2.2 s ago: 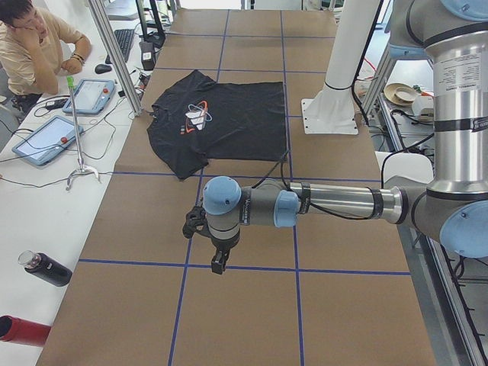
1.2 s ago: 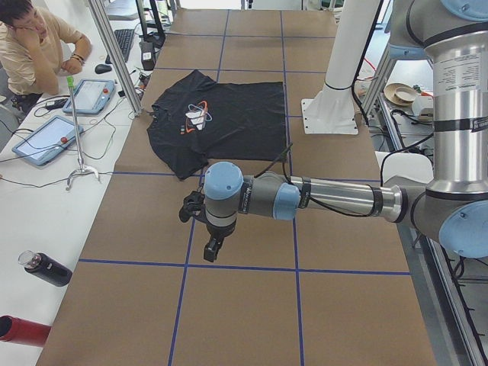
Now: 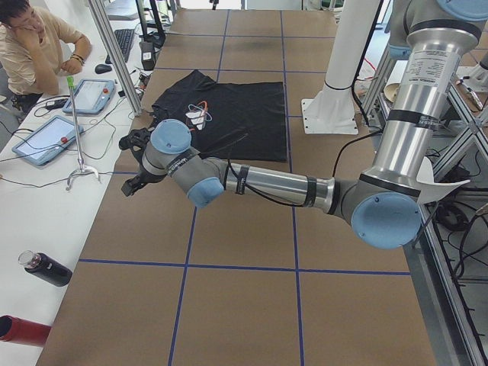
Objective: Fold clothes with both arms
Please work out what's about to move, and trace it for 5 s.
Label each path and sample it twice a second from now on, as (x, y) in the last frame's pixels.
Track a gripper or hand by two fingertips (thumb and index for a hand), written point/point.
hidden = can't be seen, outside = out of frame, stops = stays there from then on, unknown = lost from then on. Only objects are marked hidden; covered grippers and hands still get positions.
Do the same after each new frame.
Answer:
robot's left gripper: (132, 192)/(157, 178) (147, 178)/(168, 164) stops
robot's right gripper: (214, 10)/(211, 4) (201, 37)/(200, 30) (195, 57)/(195, 51) (196, 70)/(197, 63) (196, 73)/(197, 66) (195, 74)/(195, 69) (196, 72)/(196, 72) (194, 70)/(194, 70) (187, 75)/(187, 75) (188, 88)/(188, 88) (189, 96)/(189, 96)

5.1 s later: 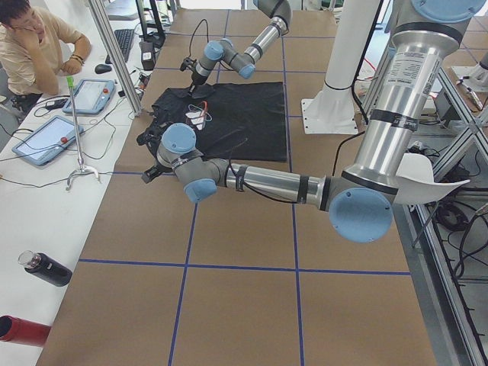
hand on the left: (18, 31)/(13, 28) (18, 31)/(13, 28) (18, 31)/(13, 28) (18, 31)/(13, 28) (18, 31)/(13, 28) (18, 31)/(13, 28) (18, 31)/(13, 28) (18, 32)/(13, 28) (18, 32)/(15, 28) (18, 30)/(23, 25) (19, 29)/(29, 23)
robot's left gripper: (151, 178)/(171, 165) (153, 178)/(173, 165) (156, 172)/(172, 157) (163, 170)/(174, 155) (170, 176)/(177, 164) (174, 178)/(179, 169) (175, 179)/(179, 171) (177, 175)/(178, 174) (177, 169)/(178, 169) (169, 147)/(170, 147) (167, 126)/(167, 126)
robot's right gripper: (189, 97)/(189, 97) (187, 98)/(188, 95) (185, 86)/(190, 76) (192, 62)/(193, 53) (196, 53)/(197, 44) stops

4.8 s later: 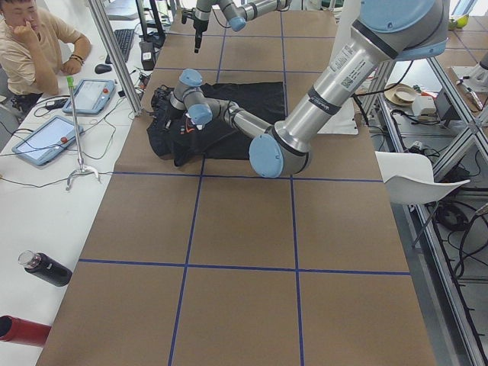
hand on the left: (18, 29)/(28, 23) (19, 29)/(29, 23) (20, 29)/(30, 23) (21, 30)/(31, 25) (21, 32)/(32, 28) (20, 32)/(23, 28) (19, 32)/(18, 28) stops
robot's left gripper: (165, 131)/(165, 131) (176, 121)/(176, 120) (177, 120)/(177, 120) (177, 117)/(177, 112) (186, 119)/(191, 107) (205, 126)/(212, 112) (223, 141)/(230, 126) (249, 154)/(254, 138) (272, 160)/(273, 144) (281, 161)/(280, 150) (282, 163)/(281, 152)
robot's right gripper: (197, 53)/(197, 44) (196, 53)/(197, 45) (197, 54)/(197, 45) (197, 55)/(198, 46) (197, 55)/(198, 46) (204, 55)/(205, 47) (231, 56)/(233, 49) (254, 60)/(255, 53) stops

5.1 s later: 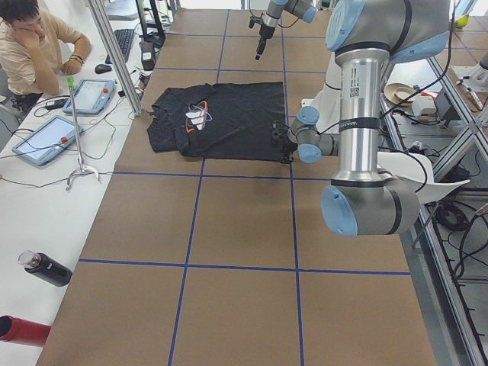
robot's left gripper: (282, 163)/(282, 153) (284, 162)/(284, 155) (285, 158)/(285, 158) (284, 153)/(284, 153) (283, 147)/(283, 147) stops
robot's right gripper: (257, 60)/(258, 53) (257, 60)/(258, 53) (257, 60)/(258, 53) (260, 63)/(262, 55) (271, 71)/(272, 63) (277, 81)/(277, 74) (281, 84)/(281, 79) (283, 85)/(283, 81) stops

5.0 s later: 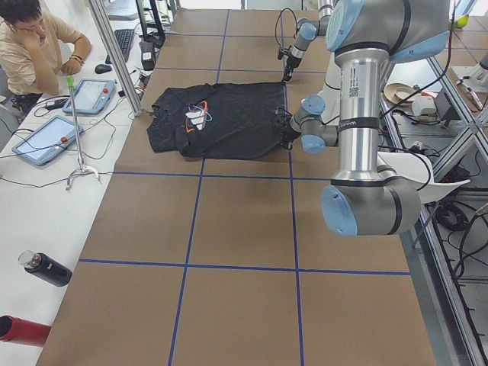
black printed T-shirt: (218, 121) (218, 121) (218, 117) (222, 117) (228, 118) (229, 119) (218, 118) (216, 118) stops
robot's left gripper: (280, 145)/(280, 145) (280, 144)/(280, 144) (285, 134)/(285, 134) (299, 118)/(299, 118) (302, 111)/(302, 111) (266, 113)/(267, 113) (225, 112)/(225, 111) (202, 107)/(202, 106) (183, 120)/(183, 120) (175, 136)/(175, 136) (175, 142)/(177, 136)
robot's right gripper: (283, 86)/(283, 83) (280, 84)/(280, 84) (279, 77)/(279, 77) (301, 61)/(301, 61) (302, 55)/(302, 55) (272, 60)/(272, 60) (241, 58)/(241, 58) (221, 54)/(221, 54) (209, 57)/(209, 57) (204, 64)/(204, 64) (203, 67)/(203, 66)

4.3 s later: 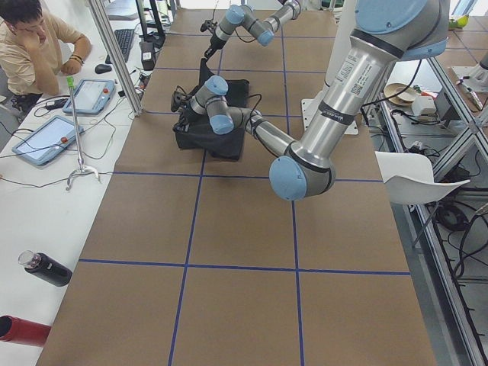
black printed T-shirt: (213, 117) (212, 118) (212, 119) (211, 120) (211, 120) (211, 120) (211, 120) (211, 120) (210, 123) (205, 127) (197, 131)
robot's left gripper: (177, 130)/(177, 129) (175, 140)/(175, 140) (178, 141)/(184, 129) (197, 144)/(205, 129) (220, 156)/(226, 140) (228, 160)/(233, 145) (233, 159)/(236, 149) (235, 156)/(236, 153) (234, 158)/(234, 157) (199, 167)/(199, 166) (152, 163)/(152, 162)

